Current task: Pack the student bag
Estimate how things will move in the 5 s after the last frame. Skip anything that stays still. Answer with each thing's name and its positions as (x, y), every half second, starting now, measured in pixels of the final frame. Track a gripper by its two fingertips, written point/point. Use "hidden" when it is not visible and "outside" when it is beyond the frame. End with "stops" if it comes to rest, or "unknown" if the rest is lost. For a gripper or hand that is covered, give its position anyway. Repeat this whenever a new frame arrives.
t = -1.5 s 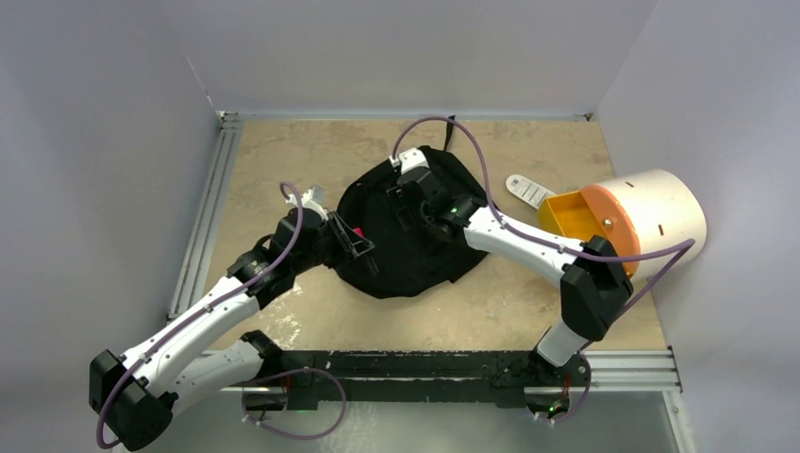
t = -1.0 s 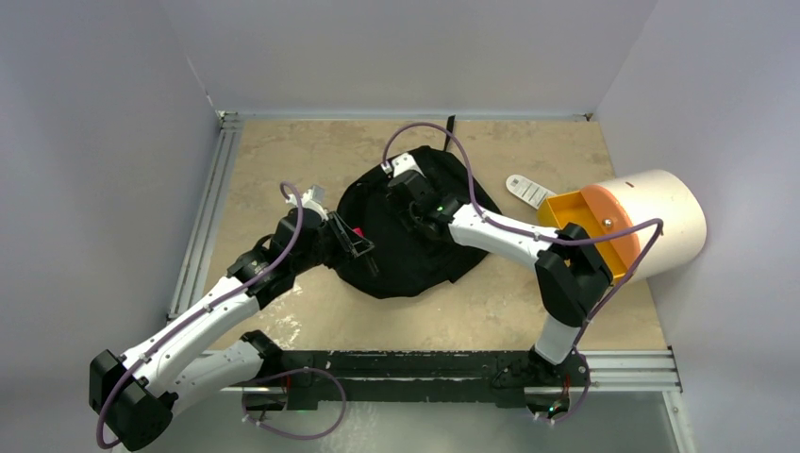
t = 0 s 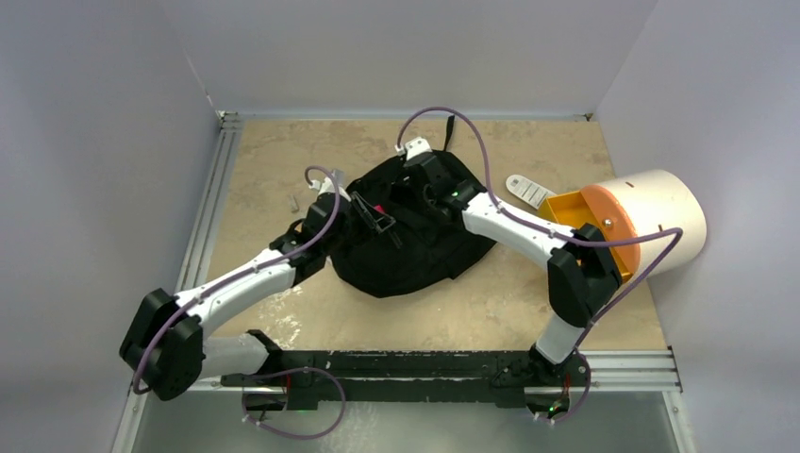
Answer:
black pen with red cap: (389, 226) (398, 218) (406, 210) (414, 204) (418, 206) (420, 207) (425, 207) (437, 208) stops
robot's left gripper: (388, 222)/(393, 219) (408, 194)/(412, 191) (412, 195)/(415, 191) (420, 199)/(423, 195) (407, 210)/(424, 198) (385, 215)/(403, 205) (329, 256)/(352, 246) (317, 262)/(341, 252) (316, 231)/(336, 224) (325, 228)/(340, 225) (327, 230)/(336, 228)
robot's right gripper: (433, 192)/(433, 192) (428, 192)/(428, 192) (426, 190)/(426, 190) (423, 191)/(423, 191) (423, 190)/(423, 190) (425, 194)/(425, 194) (442, 187)/(442, 187) (455, 189)/(455, 189) (447, 196)/(447, 196) stops

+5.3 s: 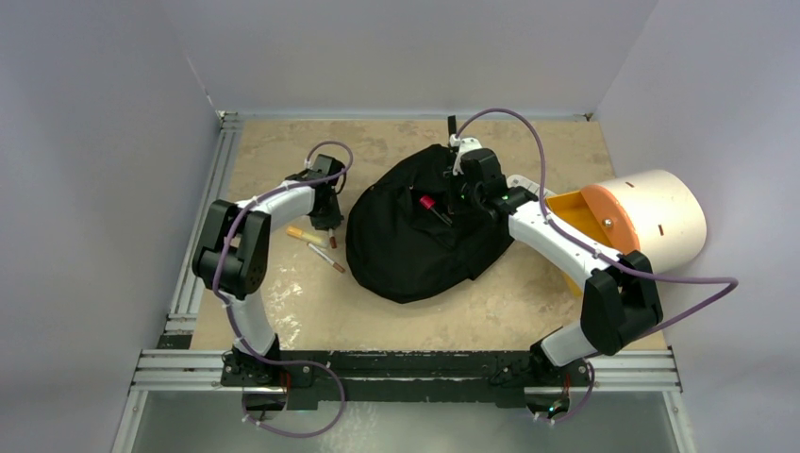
white marker with dark red cap: (330, 230) (332, 220) (372, 218) (422, 223) (440, 210) (445, 206) hidden hidden hidden hidden hidden
robot's left gripper: (329, 228)/(334, 227) (330, 217)/(334, 216) (357, 211)/(361, 210) (419, 224)/(423, 223) (441, 207)/(444, 206) (446, 202)/(449, 201) (436, 202)/(446, 200) (399, 208)/(408, 205) (309, 238)/(321, 229) (294, 245)/(309, 234) (294, 239)/(311, 225)

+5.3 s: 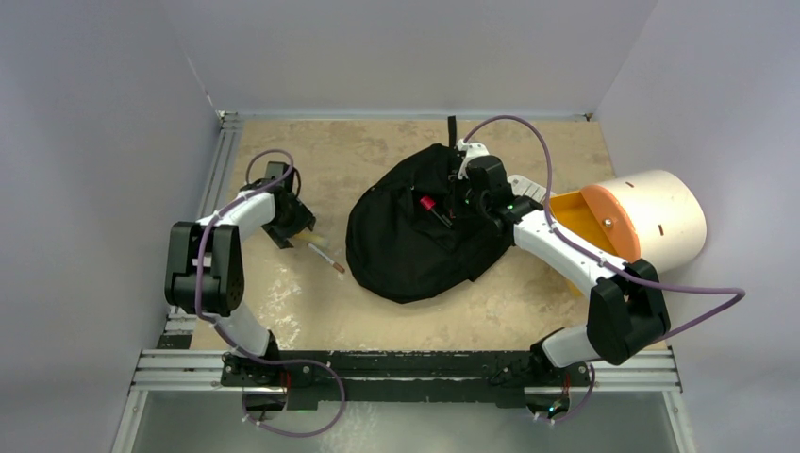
yellow highlighter: (308, 237) (310, 235) (312, 233) (323, 224) (379, 218) (420, 217) (434, 213) (438, 209) (444, 210) stops
robot's left gripper: (292, 244)/(310, 229) (299, 236)/(309, 227) (307, 232)/(312, 227) (309, 216)/(315, 211) (376, 210)/(383, 206) (419, 210)/(426, 207) (435, 207)/(442, 204) (429, 198)/(436, 194) (428, 201)/(441, 193) (408, 211)/(421, 206) (334, 248)/(355, 240)

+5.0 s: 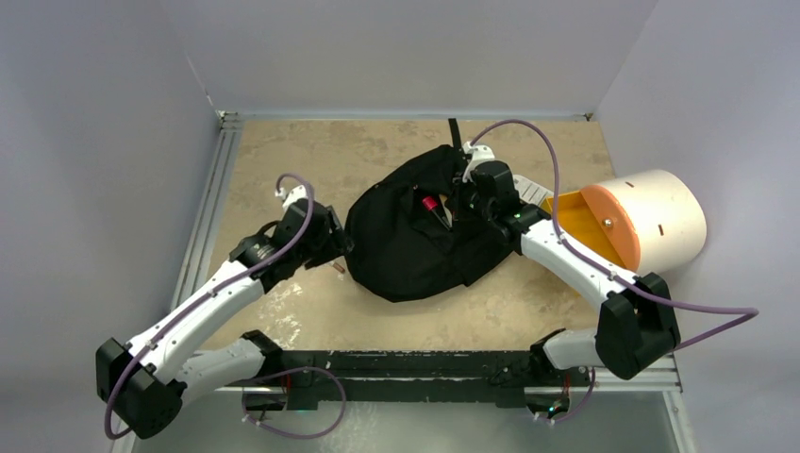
white marker with brown cap: (326, 258) (326, 258) (326, 258) (326, 258) (323, 260) (333, 253) (409, 229) (440, 211) (439, 219) (436, 213) (439, 210)
robot's left gripper: (330, 252)/(351, 243) (303, 273)/(327, 258) (311, 267)/(332, 254) (314, 262)/(334, 250) (319, 259)/(322, 257) (323, 241)/(325, 240) (409, 222)/(411, 222) (442, 207)/(444, 206) (440, 216)/(442, 215) (439, 219)/(442, 218) (434, 195)/(436, 194)

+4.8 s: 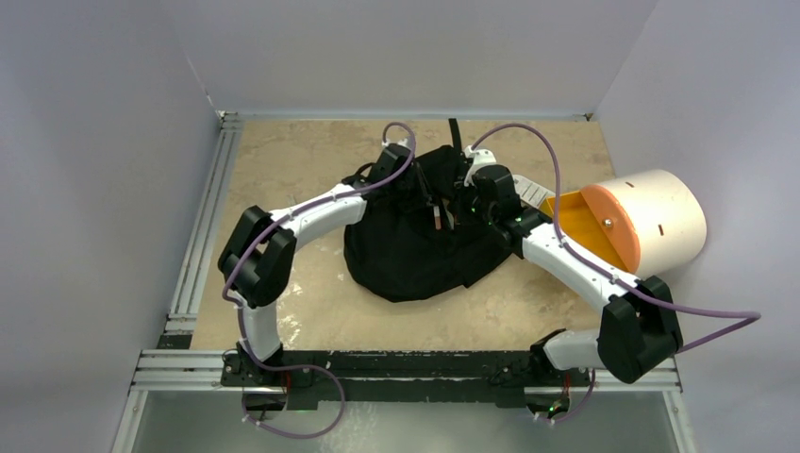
small beige eraser: (294, 204) hidden hidden hidden hidden (294, 204) (294, 204) (294, 203) (297, 204) (326, 213) (374, 227)
robot's left gripper: (436, 203)/(438, 202) (436, 201)/(447, 197) (418, 207)/(431, 202) (333, 203)/(350, 197) (292, 211)/(315, 200) (278, 204)/(298, 194) (279, 202)/(298, 195) (283, 205)/(297, 200) (292, 202)/(298, 201) (338, 205)/(344, 204) (381, 222)/(387, 221)

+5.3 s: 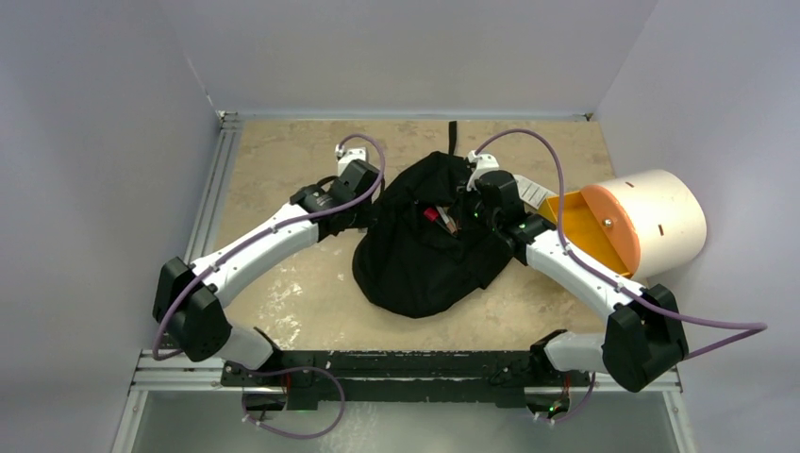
small beige eraser: (362, 226) (404, 220) (429, 229) (438, 224) (437, 220) (433, 225) (428, 231) stops
robot's left gripper: (360, 216)/(367, 215) (404, 210)/(410, 210) (433, 228)/(439, 228) (441, 215)/(447, 215) (432, 211)/(442, 206) (418, 215)/(434, 208) (387, 212)/(402, 206) (361, 202)/(376, 196) (355, 219)/(370, 215) (354, 229)/(368, 225) (355, 230)/(368, 226)
robot's right gripper: (449, 210)/(449, 210) (448, 210)/(448, 210) (448, 210)/(448, 210) (448, 212)/(448, 212) (447, 213)/(447, 213) (447, 213)/(447, 213) (435, 232)/(438, 231) (424, 234)/(439, 228) (427, 218)/(441, 214) (399, 197)/(411, 192) (387, 205)/(399, 198)

